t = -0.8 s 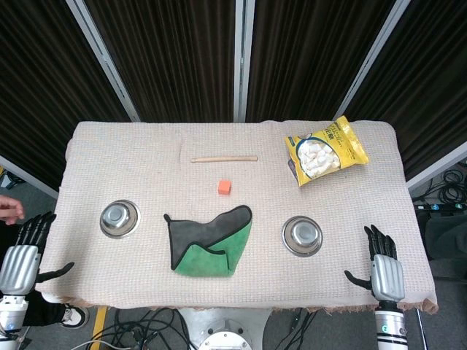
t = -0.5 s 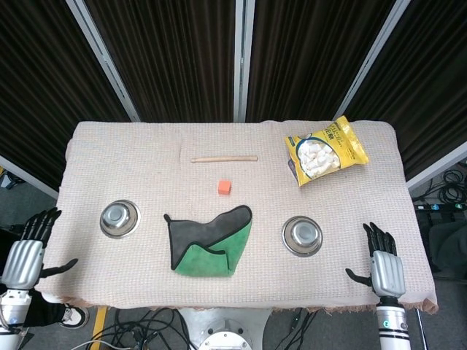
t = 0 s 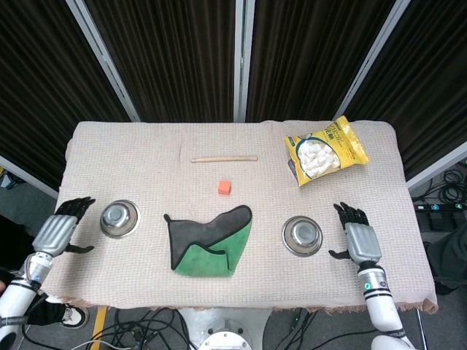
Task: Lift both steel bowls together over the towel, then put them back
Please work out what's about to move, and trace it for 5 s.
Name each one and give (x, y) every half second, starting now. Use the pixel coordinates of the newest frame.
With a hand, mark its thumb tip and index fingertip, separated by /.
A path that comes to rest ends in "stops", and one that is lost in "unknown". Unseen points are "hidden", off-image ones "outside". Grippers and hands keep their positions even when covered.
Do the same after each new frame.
steel bowl: (120, 219) (120, 219) (120, 219) (120, 218) (120, 208) (131, 191) (158, 200) (169, 197) (170, 189) (159, 187) (108, 204)
steel bowl: (302, 236) (302, 236) (302, 236) (302, 235) (301, 224) (281, 198) (236, 193) (209, 191) (201, 185) (212, 184) (285, 209)
left robot hand: (93, 247)/(95, 200) (106, 239)/(117, 195) (112, 239)/(122, 198) (117, 238)/(125, 201) (121, 226)/(124, 191) (135, 214)/(131, 171) (161, 224)/(158, 177) (174, 222)/(168, 173) (176, 215)/(169, 167) (165, 213)/(157, 165) (111, 225)/(109, 185)
right robot hand: (329, 252)/(334, 204) (304, 254)/(301, 208) (301, 254)/(297, 210) (300, 252)/(296, 212) (298, 240)/(298, 206) (275, 219)/(283, 179) (231, 215)/(235, 172) (206, 212)/(208, 169) (199, 205)/(202, 163) (210, 204)/(213, 162) (281, 230)/(290, 190)

